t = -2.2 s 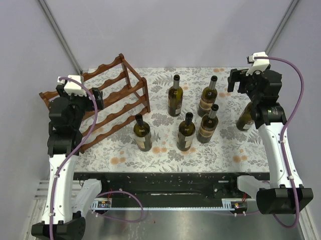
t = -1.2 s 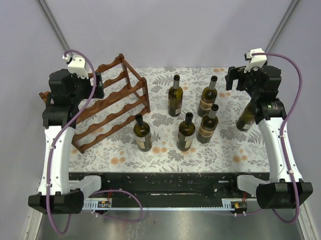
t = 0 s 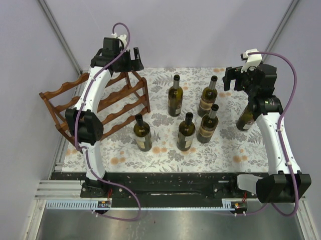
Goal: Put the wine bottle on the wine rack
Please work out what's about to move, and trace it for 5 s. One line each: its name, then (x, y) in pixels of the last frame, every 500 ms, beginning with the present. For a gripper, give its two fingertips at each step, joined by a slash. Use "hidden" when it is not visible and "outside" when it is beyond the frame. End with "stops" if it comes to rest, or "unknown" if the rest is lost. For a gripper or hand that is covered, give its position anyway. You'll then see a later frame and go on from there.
wooden wine rack: (100, 103) (100, 98) (101, 90) (104, 84) (110, 84) (123, 84) stops
robot's left gripper: (128, 69)/(143, 68) (132, 72)/(142, 71) (143, 68)/(149, 68) (146, 71)/(150, 70) (145, 72)/(147, 72) (164, 82)/(167, 82) (161, 74)/(171, 75) (138, 64)/(156, 66) (71, 60)/(91, 58) (69, 71)/(87, 67) (77, 76)/(89, 73)
robot's right gripper: (224, 78)/(243, 74) (223, 78)/(243, 75) (224, 80)/(243, 77) (224, 82)/(243, 78) (224, 84)/(243, 81) (223, 86)/(242, 83) (224, 88)/(242, 84) (223, 88)/(242, 84) (221, 85)/(239, 81) (218, 88)/(236, 84) (217, 90)/(234, 86)

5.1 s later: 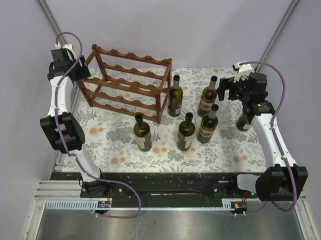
wooden wine rack: (125, 83) (128, 88) (130, 91) (130, 91) (129, 88) (127, 86) stops
robot's left gripper: (77, 77)/(90, 74) (79, 80)/(86, 77) (79, 82)/(87, 79) (78, 83)/(86, 80) (77, 84)/(83, 80) (74, 85)/(80, 80) (75, 86)/(81, 80) (77, 83)/(83, 77) (77, 84)/(83, 78) (75, 92)/(87, 79) (69, 83)/(85, 73)
robot's right gripper: (217, 90)/(234, 86) (217, 91)/(234, 86) (218, 86)/(236, 81) (217, 87)/(234, 82) (217, 87)/(234, 82) (217, 87)/(234, 82) (217, 87)/(234, 82) (217, 88)/(234, 83) (206, 81)/(223, 73) (186, 80)/(201, 70) (178, 87)/(190, 77)

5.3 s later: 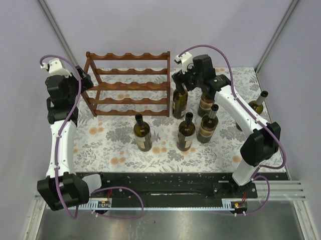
green wine bottle: (180, 101) (180, 101) (184, 98) (184, 72) (180, 62) (180, 65) (182, 66) (182, 65) (172, 53) (162, 45) (158, 46)
robot's left gripper: (71, 83)/(89, 76) (80, 79)/(98, 77) (95, 78)/(113, 79) (127, 65)/(142, 74) (158, 57)/(167, 73) (167, 66)/(172, 85) (176, 74)/(178, 90) (175, 73)/(177, 88) (166, 72)/(171, 83) (159, 62)/(164, 71) (160, 66)/(163, 73)
robot's right gripper: (177, 88)/(188, 79) (177, 87)/(185, 81) (180, 85)/(184, 82) (182, 58)/(188, 54) (182, 51)/(188, 46) (189, 49)/(194, 44) (188, 50)/(194, 45) (187, 48)/(195, 42) (179, 50)/(196, 37) (170, 60)/(185, 52) (158, 61)/(168, 53)

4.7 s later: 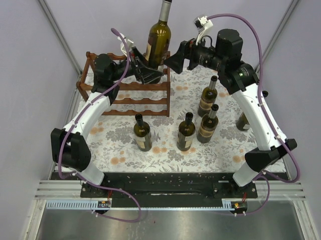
green wine bottle: (158, 44) (159, 47) (163, 50) (163, 51) (163, 53) (165, 52) (165, 50) (160, 48) (146, 57) (137, 66) (132, 71)
robot's left gripper: (160, 65)/(163, 72) (161, 66)/(163, 74) (166, 70)/(168, 78) (166, 73)/(169, 82) (164, 74)/(166, 84) (160, 74)/(165, 85) (138, 64)/(148, 75) (113, 45)/(130, 56) (97, 54)/(117, 65) (89, 67)/(107, 87) (103, 67)/(114, 89)
robot's right gripper: (164, 61)/(177, 53) (155, 62)/(164, 54) (153, 64)/(160, 57) (152, 67)/(160, 60) (152, 69)/(160, 61) (153, 66)/(162, 59) (157, 61)/(167, 50) (156, 60)/(166, 44) (145, 67)/(150, 49) (143, 75)/(145, 58) (138, 78)/(139, 61)

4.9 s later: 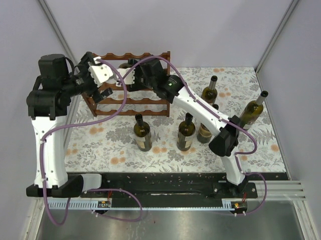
robot's left gripper: (101, 67)/(113, 88) (106, 66)/(114, 84) (109, 70)/(116, 87) (110, 73)/(115, 88) (111, 76)/(114, 90) (112, 78)/(114, 85) (114, 77)/(117, 84) (112, 77)/(115, 83) stops

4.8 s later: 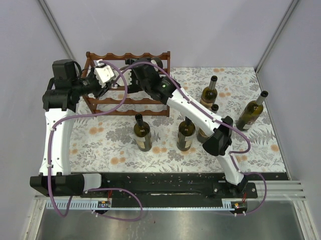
green wine bottle: (135, 70) (137, 71) (138, 73) (137, 75) (133, 77) (129, 78) (125, 74) (120, 66) (113, 59) (102, 53) (94, 49)
robot's left gripper: (112, 79)/(115, 85) (112, 80)/(115, 86) (114, 78)/(116, 85) (115, 80)/(117, 86) (113, 79)/(115, 85) (111, 79)/(115, 84) (108, 73)/(113, 78) (106, 68)/(111, 72) (96, 61)/(102, 65) (87, 57)/(93, 60) (80, 56)/(87, 58)
robot's right gripper: (141, 78)/(141, 59) (140, 80)/(139, 60) (144, 80)/(142, 60) (148, 82)/(145, 62) (152, 77)/(149, 56) (155, 74)/(154, 53) (157, 75)/(156, 54) (159, 73)/(159, 52) (160, 70)/(165, 50) (161, 72)/(166, 52) (162, 72)/(167, 53)

